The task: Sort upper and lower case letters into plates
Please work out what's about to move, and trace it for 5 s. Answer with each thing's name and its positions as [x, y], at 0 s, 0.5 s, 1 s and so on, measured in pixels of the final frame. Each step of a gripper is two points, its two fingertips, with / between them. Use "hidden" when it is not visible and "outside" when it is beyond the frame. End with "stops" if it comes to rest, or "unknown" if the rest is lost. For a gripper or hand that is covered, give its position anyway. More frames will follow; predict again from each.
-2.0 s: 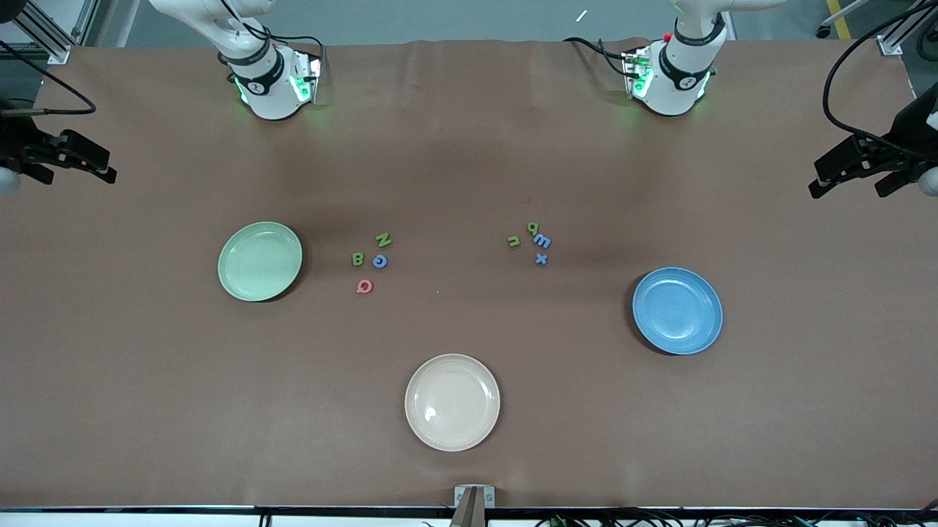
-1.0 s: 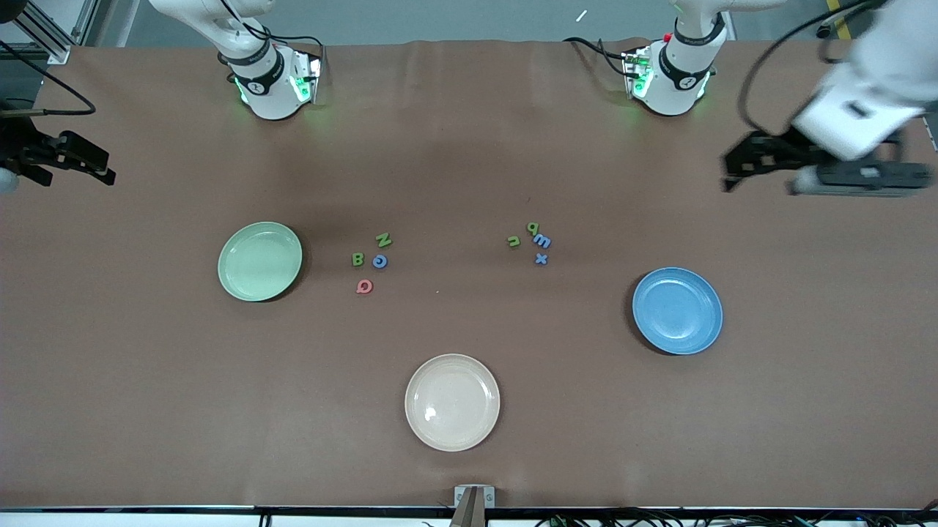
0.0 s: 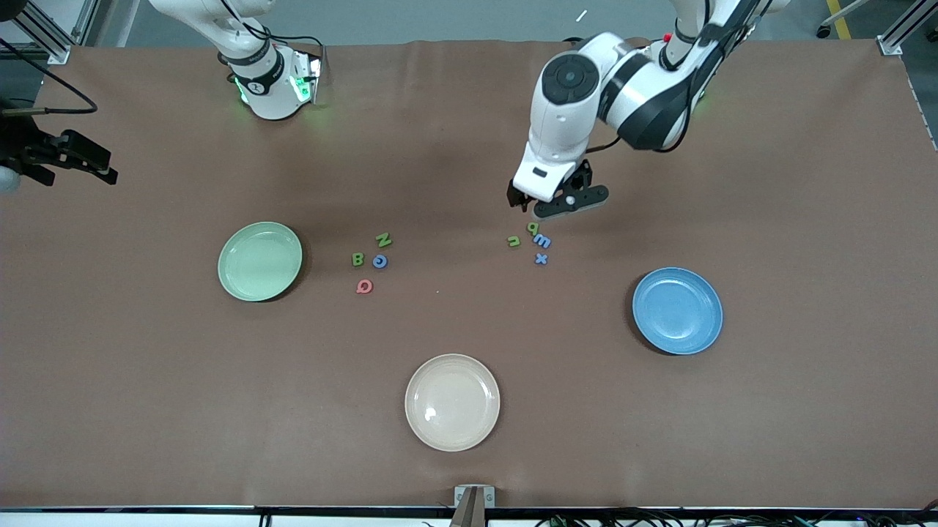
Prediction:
robot's left gripper: [524, 208]/[566, 196] [518, 226]/[555, 210] [518, 233]/[554, 221] [517, 238]/[547, 228] [519, 237]/[545, 228] [521, 232]/[546, 224] [523, 230]/[544, 224] [522, 227]/[539, 222] stops
robot's right gripper: [56, 181]/[113, 179] [57, 180]/[114, 179] [50, 179]/[109, 177] [78, 219]/[133, 217] [171, 265]/[217, 268] [298, 261]/[334, 275] [340, 267]/[372, 282] [347, 272]/[376, 286] [357, 272]/[383, 285] [358, 279]/[381, 291] [356, 283]/[376, 293]

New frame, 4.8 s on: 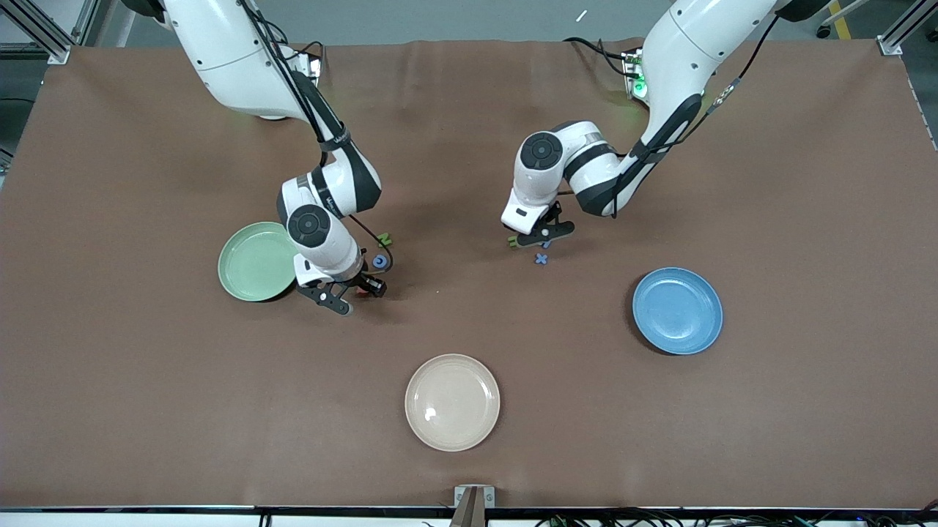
robot's left gripper: [524, 227]/[534, 224] [542, 238]/[553, 235] [616, 265]/[629, 263] [668, 292]/[682, 292] [688, 314]/[701, 315] [692, 316]/[704, 317] [690, 312]/[702, 313] [682, 309]/[703, 311] [608, 286]/[650, 282] [526, 255]/[565, 243] [492, 250]/[527, 237]
robot's right gripper: [355, 282]/[378, 293] [360, 287]/[372, 292] [331, 281]/[344, 286] [265, 253]/[279, 255] [263, 241]/[277, 244] [262, 246]/[276, 248] [246, 246]/[276, 251] [264, 252]/[301, 257] [316, 261]/[352, 261] [328, 263]/[364, 263] [335, 260]/[369, 260]

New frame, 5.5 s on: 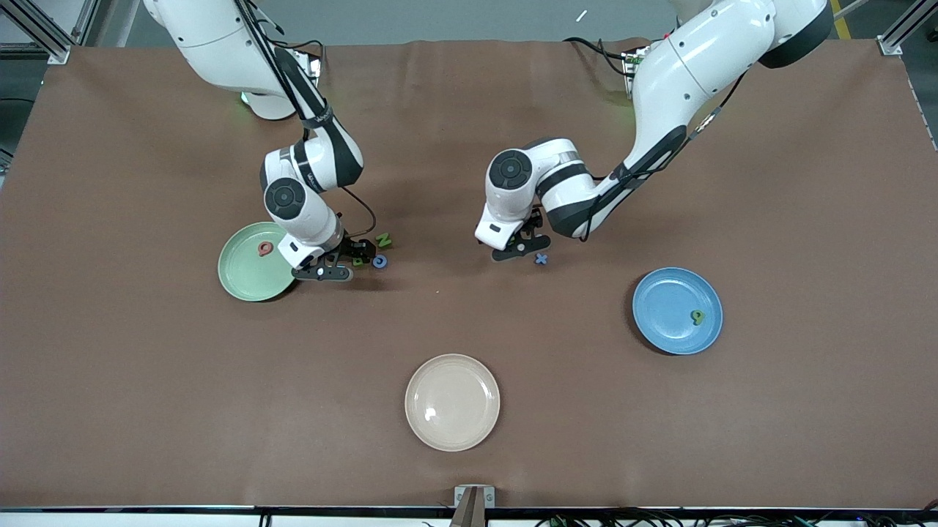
green letter B: [358, 259] hidden hidden hidden hidden hidden hidden hidden [277, 255] stops
robot's left gripper: [492, 239]/[525, 229] [499, 238]/[526, 230] [500, 236]/[519, 231] [502, 238]/[514, 235] [503, 238]/[513, 235] [514, 247]/[524, 244] [552, 257]/[563, 253] [627, 283]/[638, 279] [666, 287]/[677, 285] [676, 293]/[687, 291] [677, 290]/[688, 288]
robot's right gripper: [333, 258]/[368, 258] [335, 259]/[365, 259] [344, 261]/[357, 261] [311, 259]/[322, 260] [284, 254]/[295, 254] [275, 252]/[285, 252] [267, 251]/[288, 251] [292, 252]/[328, 255] [339, 257]/[375, 262] [359, 258]/[391, 265] [364, 260]/[389, 265]

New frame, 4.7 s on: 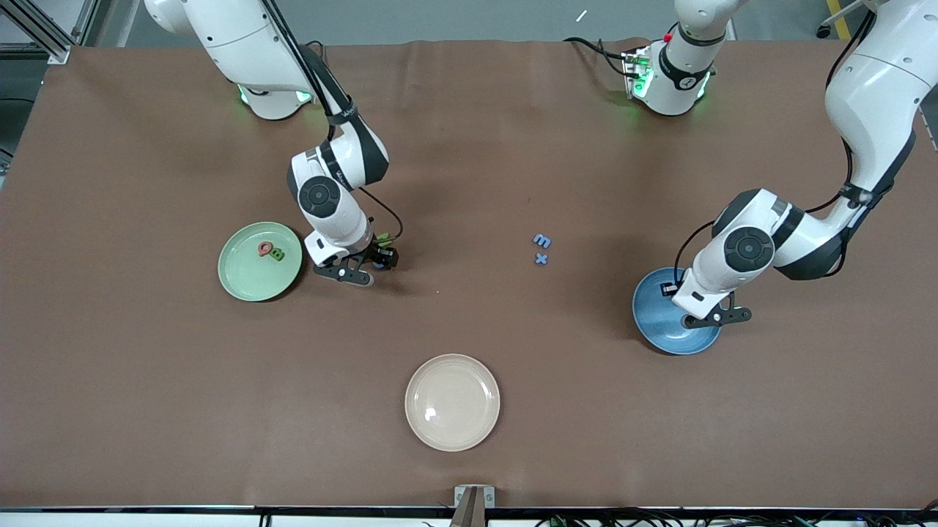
blue letter G: [380, 262] [380, 262] hidden hidden hidden hidden [252, 269] stops
robot's left gripper: [677, 292]/[688, 290] [676, 290]/[688, 288] [640, 290]/[676, 287] [570, 273]/[611, 275] [517, 252]/[555, 253] [517, 252]/[552, 254] [525, 256]/[556, 257] [529, 256]/[551, 257] [532, 257]/[545, 257] [537, 261]/[547, 260] [580, 276]/[592, 275]
robot's right gripper: [362, 259]/[390, 265] [366, 259]/[390, 264] [371, 261]/[383, 263] [340, 262]/[353, 264] [262, 270]/[276, 269] [239, 270]/[252, 269] [239, 269]/[256, 267] [239, 267]/[275, 265] [308, 249]/[344, 256] [339, 233]/[367, 255] [362, 234]/[382, 260]

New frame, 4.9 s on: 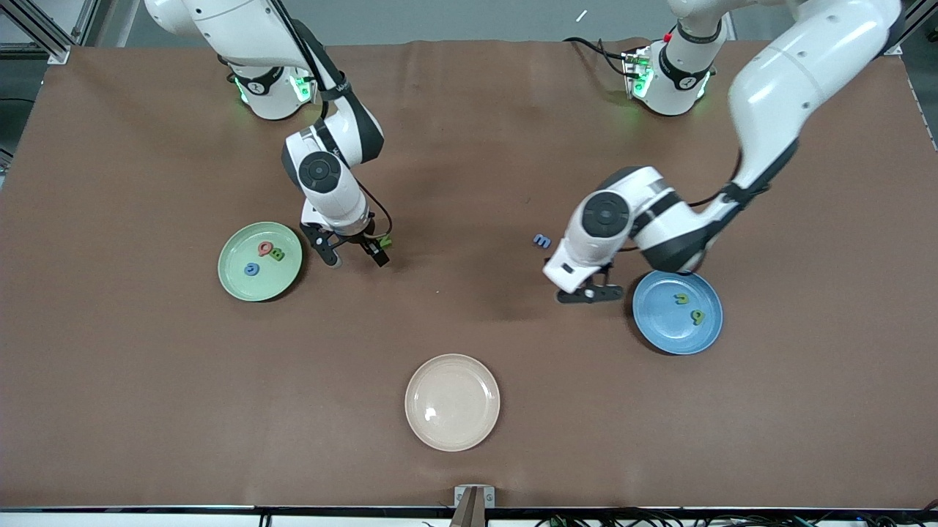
green letter N: [384, 240] hidden hidden hidden [287, 263] hidden hidden hidden [273, 274] stops
robot's left gripper: [568, 272]/[579, 271] [624, 291]/[636, 291] [672, 310]/[684, 310] [666, 324]/[677, 324] [667, 325]/[679, 326] [657, 325]/[685, 327] [604, 294]/[646, 302] [534, 249]/[572, 263] [517, 228]/[551, 246] [525, 225]/[556, 242] [532, 230]/[556, 243]
robot's right gripper: [361, 234]/[382, 260] [373, 233]/[391, 257] [380, 237]/[392, 252] [375, 241]/[383, 249] [297, 257]/[308, 264] [253, 269]/[265, 274] [263, 271]/[275, 275] [260, 270]/[275, 275] [246, 267]/[280, 277] [175, 259]/[217, 261] [90, 257]/[142, 257]

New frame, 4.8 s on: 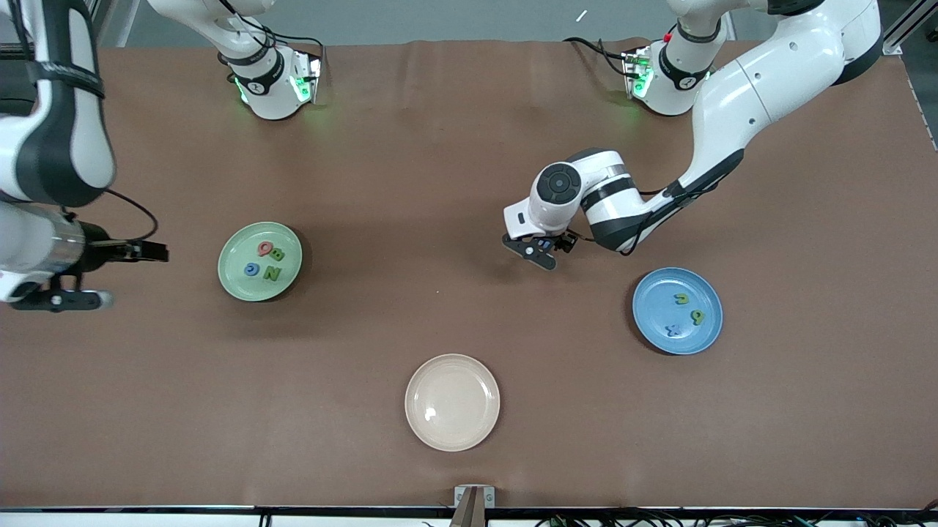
robot's left gripper: [529, 228]/[557, 243] [535, 233]/[555, 245] [536, 236]/[550, 243] [549, 248]/[564, 255] [616, 280]/[630, 291] [655, 294]/[666, 308] [659, 299]/[669, 313] [658, 293]/[668, 307] [658, 289]/[676, 313] [693, 272]/[726, 302] [698, 261]/[739, 280]
robot's right gripper: [116, 256]/[165, 256] [62, 257]/[116, 256] [56, 259]/[111, 258] [54, 252]/[111, 251] [58, 239]/[113, 237] [59, 224]/[116, 222] [55, 200]/[112, 199] [56, 191]/[113, 188] [47, 181]/[106, 178] stops

